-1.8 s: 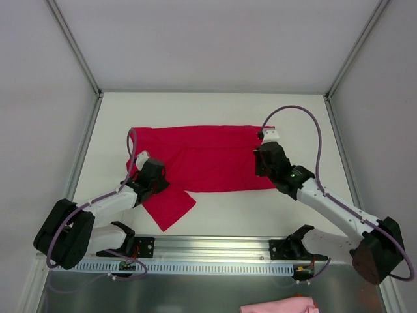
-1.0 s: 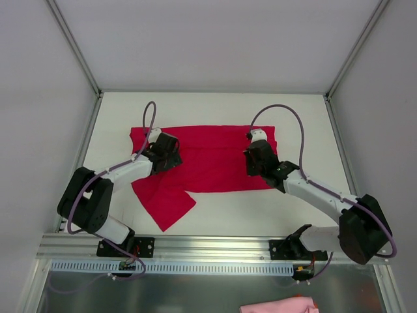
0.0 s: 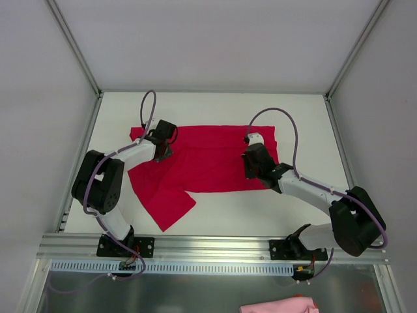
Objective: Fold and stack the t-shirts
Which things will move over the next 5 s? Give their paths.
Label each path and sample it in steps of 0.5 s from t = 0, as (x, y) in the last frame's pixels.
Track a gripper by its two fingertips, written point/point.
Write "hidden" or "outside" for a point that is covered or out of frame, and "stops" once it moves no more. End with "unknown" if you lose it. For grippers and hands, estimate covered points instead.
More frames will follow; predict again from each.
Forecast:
left gripper: (158, 154)/(171, 153) (154, 145)/(168, 142) (159, 141)/(176, 145) (163, 142)/(181, 150) (167, 157)/(180, 159) (159, 159)/(172, 155) (158, 154)/(165, 152) (157, 144)/(161, 143) (155, 130)/(160, 129) (159, 136)/(169, 133) (160, 140)/(172, 135)
right gripper: (247, 177)/(243, 156) (246, 180)/(242, 158) (244, 182)/(239, 161) (242, 184)/(237, 163) (242, 184)/(237, 163) (242, 184)/(237, 163) (242, 185)/(235, 165) (242, 185)/(235, 165) (239, 185)/(232, 164) (235, 184)/(228, 165) (233, 184)/(225, 166)

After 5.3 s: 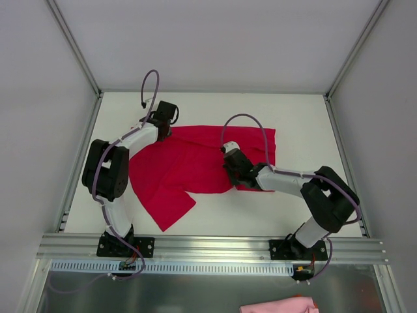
left gripper: (159, 140)/(170, 135) (156, 145)/(168, 140) (155, 145)/(168, 139) (155, 144)/(168, 138) (155, 142)/(168, 136) (156, 142)/(169, 135) (155, 142)/(169, 135) (158, 140)/(172, 133) (164, 142)/(179, 135) (171, 151)/(185, 143) (179, 164)/(193, 159)
right gripper: (233, 185)/(225, 166) (245, 182)/(240, 164) (244, 184)/(238, 165) (242, 186)/(235, 166) (241, 186)/(234, 166) (241, 186)/(234, 166) (241, 187)/(234, 166) (240, 188)/(233, 166) (238, 188)/(232, 167) (237, 188)/(230, 166) (235, 189)/(228, 167)

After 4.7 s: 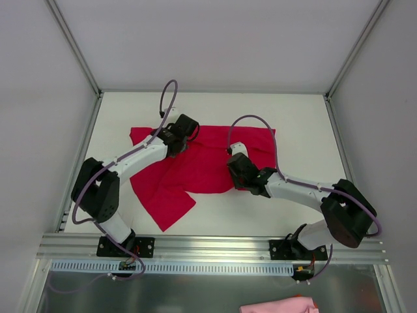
left gripper: (173, 155)/(186, 148) (183, 171)/(198, 167) (174, 171)/(189, 163) (157, 142)/(172, 133) (148, 167)/(169, 155) (149, 167)/(168, 155) (149, 161)/(165, 151) (151, 163)/(164, 155) stops

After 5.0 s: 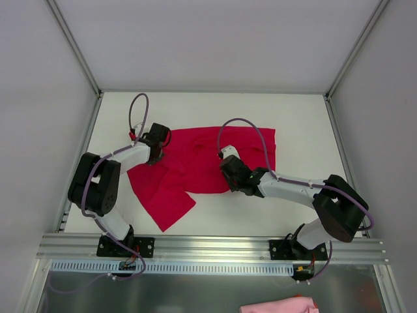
left gripper: (150, 164)/(163, 156) (151, 169)/(163, 161) (156, 172)/(168, 163) (162, 174)/(174, 166) (160, 156)/(171, 148) (156, 143)/(171, 136) (155, 137)/(170, 130) (153, 138)/(169, 131) (153, 140)/(167, 133) (151, 135)/(163, 128) (145, 132)/(161, 125)

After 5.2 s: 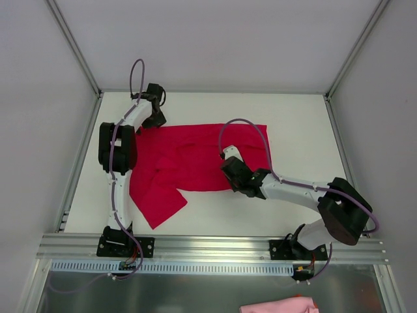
left gripper: (139, 134)/(164, 123) (133, 138)/(157, 125) (126, 143)/(151, 128) (122, 149)/(145, 134) (123, 150)/(143, 136) (124, 150)/(142, 137) (127, 149)/(139, 139) (128, 147)/(137, 139) (127, 146)/(135, 139) (123, 150)/(137, 139) (130, 156)/(155, 141)

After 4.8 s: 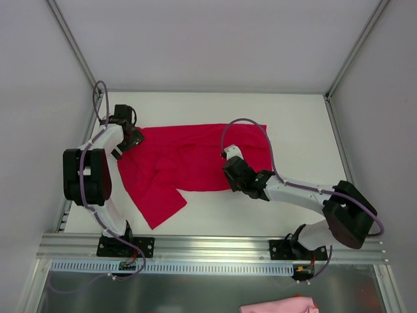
left gripper: (117, 158)/(143, 138) (146, 159)/(168, 147) (154, 172)/(175, 161) (154, 176)/(174, 166) (149, 181)/(166, 169) (143, 188)/(158, 178) (143, 192)/(158, 184) (148, 191)/(163, 183) (149, 183)/(165, 175) (151, 176)/(167, 166) (152, 171)/(168, 160)
right gripper: (234, 190)/(225, 170) (235, 191)/(226, 170) (244, 197)/(234, 177) (249, 196)/(238, 177) (242, 188)/(232, 169) (240, 184)/(231, 165) (242, 184)/(234, 165) stops

